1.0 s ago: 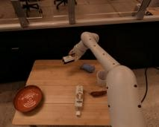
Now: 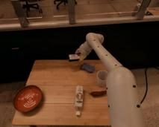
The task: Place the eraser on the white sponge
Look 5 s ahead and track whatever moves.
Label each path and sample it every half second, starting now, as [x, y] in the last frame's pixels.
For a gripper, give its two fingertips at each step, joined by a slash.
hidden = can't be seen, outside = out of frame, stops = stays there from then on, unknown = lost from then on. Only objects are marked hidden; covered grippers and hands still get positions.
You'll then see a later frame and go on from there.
black and white eraser: [76, 58] [80, 57] [83, 58] [85, 60] [86, 61] [86, 62] [87, 63] [86, 64] [85, 65] [86, 67] [86, 67]
robot's right gripper: [78, 59]/[77, 58] [81, 59]/[81, 58] [84, 60]/[84, 59] [85, 61]/[85, 61] [87, 62]/[86, 62] [87, 63]/[87, 63] [87, 65]/[87, 64] [87, 66]/[87, 65] [86, 66]/[86, 65] [87, 67]/[87, 67] [87, 68]/[86, 67]

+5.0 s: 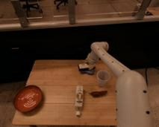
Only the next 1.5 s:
robot's right gripper: [87, 68]/[86, 67] [89, 71]/[85, 64] [91, 73]/[83, 62] [91, 73]/[83, 62]

